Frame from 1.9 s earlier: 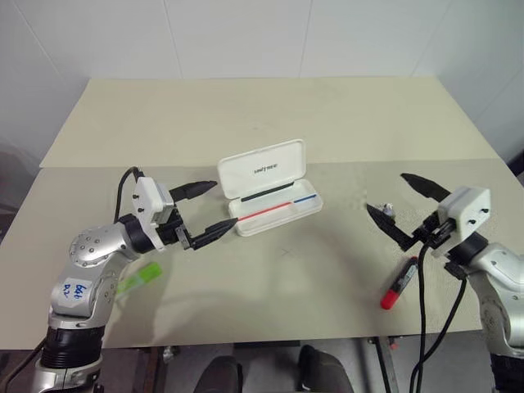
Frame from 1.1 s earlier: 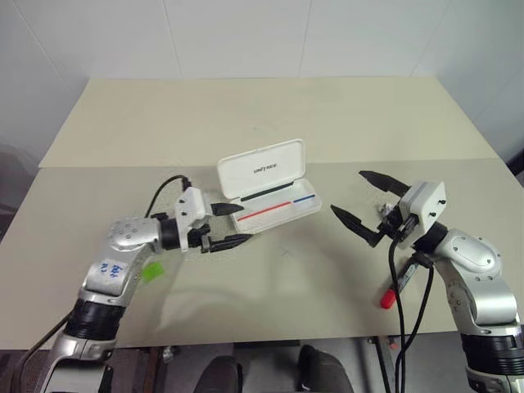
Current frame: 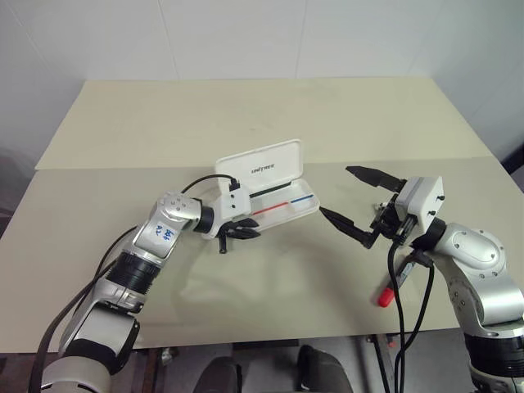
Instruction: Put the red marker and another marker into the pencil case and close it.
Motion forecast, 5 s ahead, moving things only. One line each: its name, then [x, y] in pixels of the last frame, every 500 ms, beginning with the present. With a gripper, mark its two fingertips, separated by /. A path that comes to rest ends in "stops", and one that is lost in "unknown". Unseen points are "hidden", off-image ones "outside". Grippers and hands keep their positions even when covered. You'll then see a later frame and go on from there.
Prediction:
white pencil case: [266, 188] [282, 191] [295, 214] [297, 217] [297, 217] [298, 218] [301, 218] [301, 219] [300, 219] [291, 218] [294, 219]
red and black marker: [398, 281] [401, 282] [400, 281] [400, 282] [400, 282] [401, 282] [403, 283] [404, 284] [403, 284] [398, 282] [392, 248]
left gripper: [259, 224]/[261, 234] [263, 226]/[265, 234] [271, 251]/[273, 259] [274, 248]/[275, 276] [277, 252]/[280, 292] [271, 235]/[279, 276] [258, 221]/[268, 265] [260, 218]/[270, 262] [265, 216]/[274, 260] [262, 211]/[272, 255] [258, 207]/[267, 251]
right gripper: [346, 168]/[318, 207] [347, 161]/[319, 201] [345, 167]/[320, 206] [349, 172]/[325, 212] [350, 219]/[344, 265] [378, 227]/[372, 271] [431, 246]/[401, 271] [431, 258]/[398, 270] [415, 267]/[389, 272] [400, 277]/[387, 278] [395, 241]/[384, 247]

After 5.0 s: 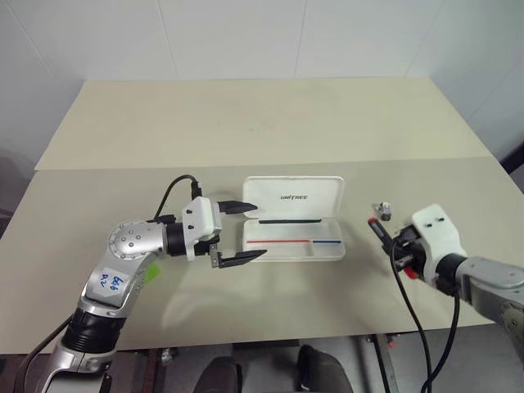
red and black marker: [392, 248] [330, 227] [292, 225] [285, 226] [285, 226] [285, 227] [287, 228] stops
green highlighter: [129, 285] [127, 285] [128, 286] [125, 287] [123, 289] [120, 291] [121, 293] [125, 295] [149, 274] [193, 256] [242, 259]
left gripper: [258, 207]/[267, 251] [240, 205]/[251, 246] [228, 205]/[240, 246] [208, 213]/[224, 253] [178, 229]/[198, 268] [149, 245]/[172, 284] [127, 264]/[151, 299] [124, 282]/[140, 305] [152, 265]/[160, 280] [196, 247]/[201, 263] [246, 250]/[248, 267]
right gripper: [395, 241]/[384, 247] [325, 219]/[322, 230] [285, 219]/[284, 228] [285, 218]/[284, 235] [294, 215]/[296, 244] [304, 212]/[309, 252] [308, 229]/[320, 278] [311, 243]/[328, 295] [312, 244]/[328, 295] [318, 249]/[330, 298] [331, 255]/[339, 305]

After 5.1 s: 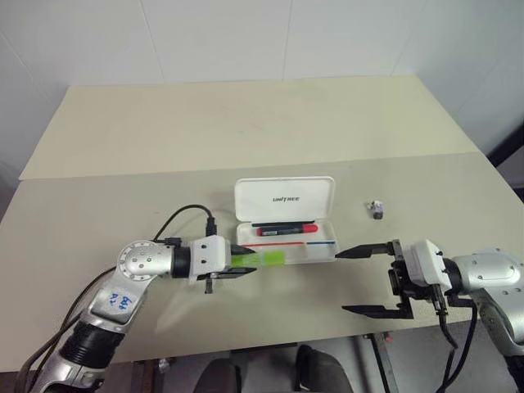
green highlighter: [251, 260] [268, 248] [277, 252] stops
small wrapped eraser: [377, 210] [377, 210] [377, 210] [377, 210] [377, 210] [373, 209] [368, 208] [353, 223] [336, 242] [319, 261] [318, 251]
left gripper: [256, 251]/[257, 269] [271, 239]/[273, 256] [280, 243]/[282, 262] [279, 232]/[282, 265] [271, 217]/[277, 260] [236, 196]/[243, 241] [232, 192]/[240, 238] [236, 199]/[243, 245] [240, 209]/[247, 255] [242, 217]/[251, 264] [242, 216]/[250, 262]
right gripper: [334, 256]/[341, 307] [337, 258]/[341, 310] [337, 255]/[337, 307] [349, 231]/[337, 271] [368, 194]/[337, 217] [382, 205]/[353, 208] [374, 205]/[359, 210] [357, 220]/[348, 226] [336, 237]/[332, 248] [316, 255]/[317, 268] [315, 246]/[316, 257]

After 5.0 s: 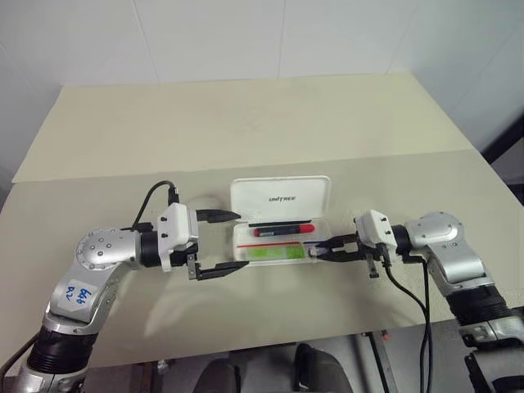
white pencil case: [282, 220] [281, 220] [280, 220] [280, 220] [280, 220] [281, 220] [282, 225] [285, 233] [287, 242] stops
left gripper: [242, 216]/[250, 262] [242, 210]/[250, 256] [242, 204]/[251, 251] [215, 201]/[226, 237] [220, 198]/[224, 215] [227, 191]/[228, 198] [243, 199]/[243, 204] [258, 219]/[258, 223] [273, 239]/[273, 242] [279, 246]/[279, 250] [266, 239]/[266, 243]
right gripper: [315, 246]/[316, 257] [310, 231]/[314, 255] [306, 214]/[312, 255] [355, 198]/[350, 238] [355, 197]/[349, 236] [355, 191]/[346, 230] [353, 199]/[346, 237] [356, 211]/[353, 249] [359, 223]/[359, 262] [352, 220]/[352, 258] [345, 219]/[345, 257]

